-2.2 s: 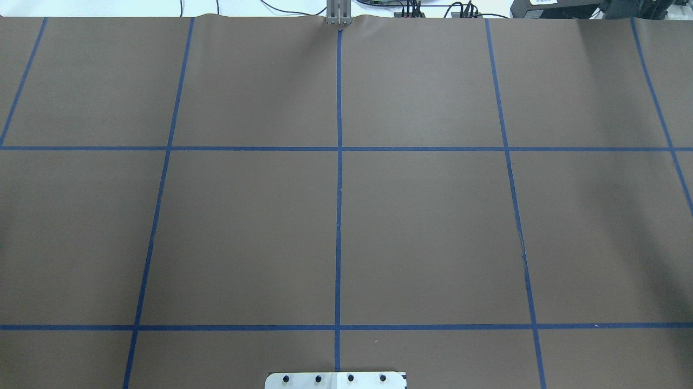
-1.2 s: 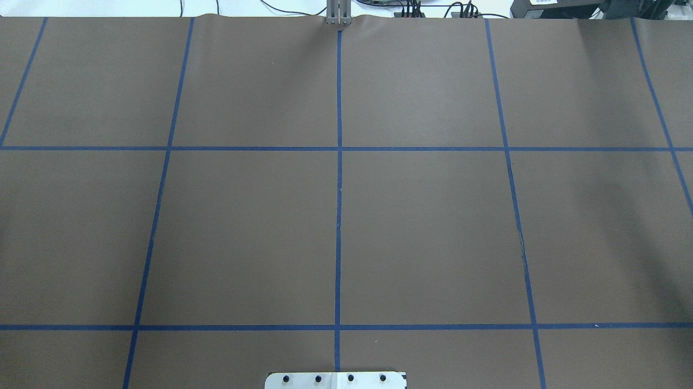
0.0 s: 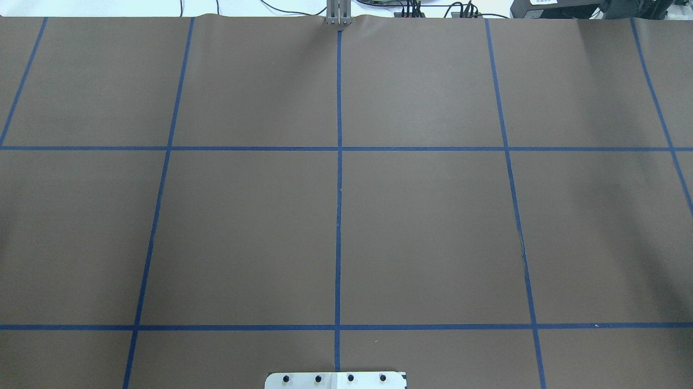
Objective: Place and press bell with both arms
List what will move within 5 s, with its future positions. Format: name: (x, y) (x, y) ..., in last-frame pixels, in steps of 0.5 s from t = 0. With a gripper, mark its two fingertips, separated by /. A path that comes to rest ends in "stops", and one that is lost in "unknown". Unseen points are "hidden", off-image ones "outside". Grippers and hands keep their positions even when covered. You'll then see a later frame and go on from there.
light blue bell: hidden hidden (7, 230) (126, 203) (228, 196) (309, 199) (331, 204) (335, 210) (340, 216) stops
robot's left gripper: outside outside outside (113, 209)/(144, 205) (252, 195)/(282, 191) (309, 209)/(337, 203) (321, 218)/(348, 213) (326, 221)/(353, 216) (328, 226)/(357, 221) (322, 207)/(362, 198) (253, 186)/(295, 177)
robot's right gripper: outside outside outside (687, 176)/outside (678, 164)/outside stops

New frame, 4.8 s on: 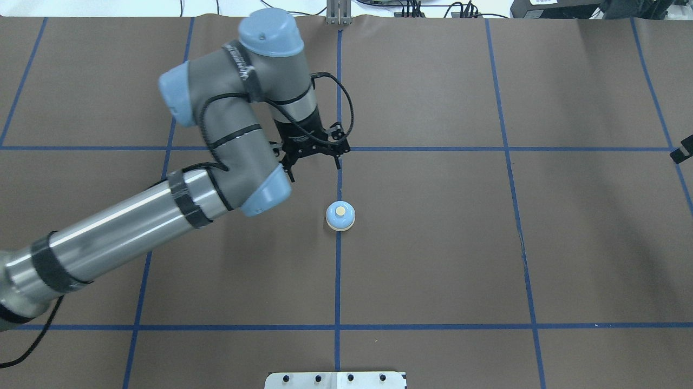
robot's left gripper: (293, 188)/(334, 177) (160, 187)/(203, 185) (31, 190)/(73, 197) outside/(14, 211) stops
robot's right gripper: (676, 159)/outside (687, 158)/outside outside (601, 155)/(639, 152) (472, 169)/(511, 176) (387, 203)/(406, 208) (362, 220)/(362, 220) (346, 215)/(346, 215) (338, 206)/(338, 206) (342, 206)/(342, 206) (367, 189)/(367, 189)

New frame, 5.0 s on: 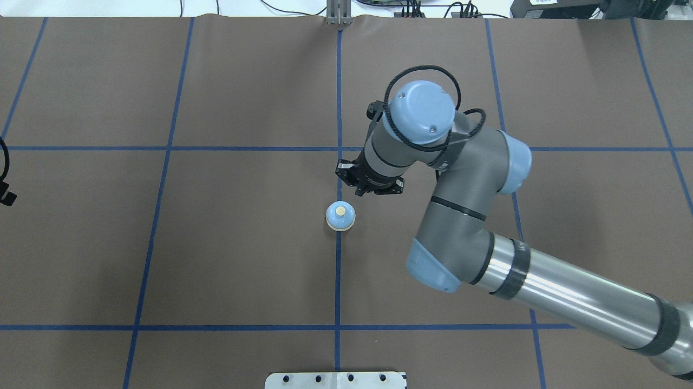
robot's left gripper: outside/(14, 209) outside/(14, 210) outside/(12, 212) outside outside stops
robot's right gripper: (360, 191)/(360, 191) (480, 168)/(480, 168) (656, 166)/(656, 166) outside outside outside outside outside (683, 134)/outside (680, 136)/outside (678, 136)/outside

